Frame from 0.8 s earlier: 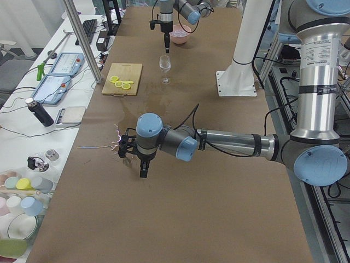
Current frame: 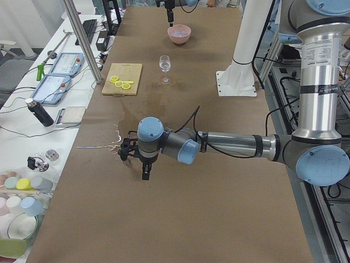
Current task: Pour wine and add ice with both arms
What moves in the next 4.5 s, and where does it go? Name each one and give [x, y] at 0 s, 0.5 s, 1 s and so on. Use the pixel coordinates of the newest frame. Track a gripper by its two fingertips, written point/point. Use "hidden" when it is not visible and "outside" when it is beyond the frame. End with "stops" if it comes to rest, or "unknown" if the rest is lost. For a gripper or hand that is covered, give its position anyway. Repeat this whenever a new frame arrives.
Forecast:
robot's left gripper: [146, 176]/[149, 158] [146, 177]/[149, 158] [152, 178]/[154, 159] [154, 180]/[155, 161] [157, 182]/[159, 164] [159, 185]/[161, 166] [159, 191]/[162, 172] stops
robot's right gripper: [171, 28]/[170, 23] [170, 11]/[169, 7] [173, 6]/[171, 2] stops

